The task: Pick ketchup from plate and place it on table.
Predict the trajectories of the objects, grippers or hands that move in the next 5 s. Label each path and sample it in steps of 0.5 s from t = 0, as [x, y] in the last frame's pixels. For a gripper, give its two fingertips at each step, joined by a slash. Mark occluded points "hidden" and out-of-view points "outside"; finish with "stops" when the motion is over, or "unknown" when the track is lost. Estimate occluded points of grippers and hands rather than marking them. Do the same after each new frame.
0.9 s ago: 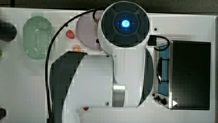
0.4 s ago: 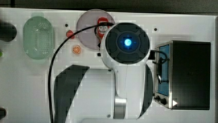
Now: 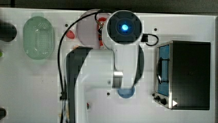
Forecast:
gripper: [121, 51]/[106, 37] [113, 44]/[98, 37] [110, 41]/[96, 37] [113, 38]/[99, 36] [111, 33]/[98, 31] [109, 32]/[100, 31] [111, 35]/[102, 34] [116, 34]/[104, 33] [121, 45]/[107, 43] [122, 70]/[111, 67] [124, 73]/[111, 69]

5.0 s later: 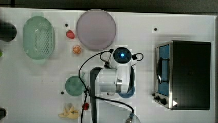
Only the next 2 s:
gripper: [123, 73]/[112, 69] [124, 71]/[110, 65] [128, 68]/[115, 57] [134, 63]/[118, 47] [133, 70]/[116, 53]

